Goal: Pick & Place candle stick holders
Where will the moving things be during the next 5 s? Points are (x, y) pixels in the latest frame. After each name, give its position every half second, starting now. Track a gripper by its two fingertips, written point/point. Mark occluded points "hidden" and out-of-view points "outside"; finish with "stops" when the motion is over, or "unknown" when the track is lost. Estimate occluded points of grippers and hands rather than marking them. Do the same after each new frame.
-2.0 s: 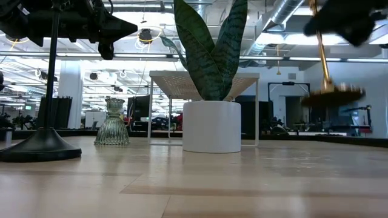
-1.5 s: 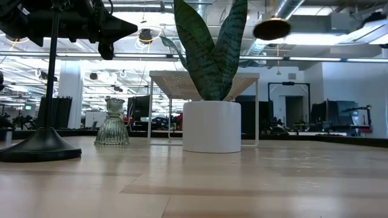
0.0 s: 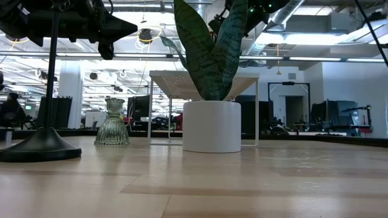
left gripper: (138, 27)/(135, 30) (138, 27)/(135, 30) (138, 27)/(135, 30) (138, 27)/(135, 30) (138, 27)/(135, 30) (138, 27)/(135, 30) (138, 27)/(135, 30) (138, 27)/(135, 30) (138, 27)/(135, 30) (137, 27)/(135, 29) (133, 16)/(131, 19)
right gripper: (210, 42)/(213, 44) (209, 46)/(212, 48) (209, 47)/(212, 49) (209, 47)/(212, 49) (209, 47)/(212, 49) (208, 46)/(213, 49) (207, 45)/(215, 49) (207, 42)/(219, 48) (210, 39)/(226, 46) (215, 30)/(230, 37) (234, 0)/(249, 2)

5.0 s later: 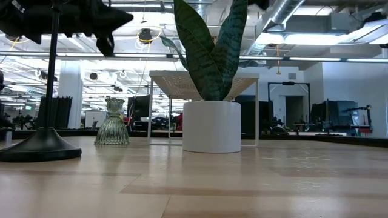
left gripper: (133, 16)/(131, 19) (119, 0)/(118, 0) (42, 0)/(82, 3) (39, 9)/(77, 16) (34, 23)/(70, 37) (33, 38)/(70, 48) (31, 40)/(69, 53) (33, 38)/(70, 51) (34, 41)/(71, 54) (36, 49)/(73, 62) (27, 39)/(81, 54)

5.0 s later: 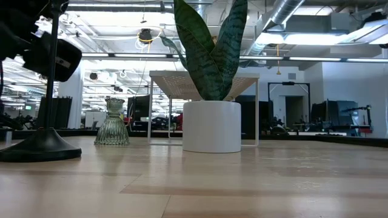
black candlestick holder: (48, 94) (48, 94) (49, 94) (56, 65) (111, 34) (166, 2) (192, 0) (213, 0) (210, 0) (214, 5) (217, 10)
left gripper: (27, 39)/(81, 54) (48, 33)/(92, 53) (72, 36)/(76, 41) (93, 10)/(96, 16) outside outside outside outside outside outside outside

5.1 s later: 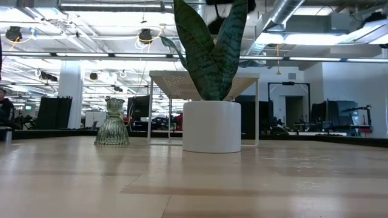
black candlestick holder: (218, 11) (217, 25) (217, 38) (217, 49) stops
left gripper: outside outside outside outside outside outside outside outside outside (95, 53)/(91, 55) (96, 72)/(93, 75)
right gripper: (206, 1)/(209, 3) (207, 19)/(210, 22) (208, 38)/(211, 41) (208, 53)/(212, 56) (208, 51)/(215, 56) (217, 43)/(224, 49) (223, 36)/(232, 43) outside outside outside outside

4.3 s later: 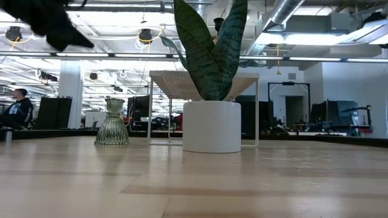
ribbed green glass candle holder: (113, 123) (113, 123) (113, 123) (113, 123) (113, 123) (113, 123) (113, 123) (113, 117) (116, 96) (121, 64) (143, 27)
left gripper: (94, 45)/(90, 47) (96, 64)/(92, 67) (97, 84)/(94, 88) (102, 102)/(98, 108) (116, 106)/(107, 114) (125, 107)/(112, 116) (128, 105)/(120, 111) (128, 101)/(122, 105) (129, 77)/(123, 82) (136, 47)/(130, 50) (155, 9)/(150, 12)

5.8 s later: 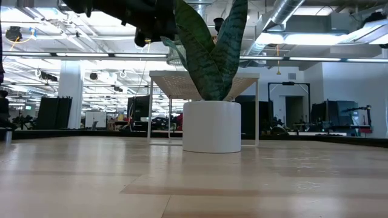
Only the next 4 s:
ribbed green glass candle holder: (180, 50) (188, 56) (186, 58) stops
left gripper: (192, 33)/(187, 36) (200, 42)/(195, 45) (199, 45)/(191, 49) (202, 44)/(187, 50) (198, 34)/(184, 41) (193, 23)/(180, 31) outside outside outside

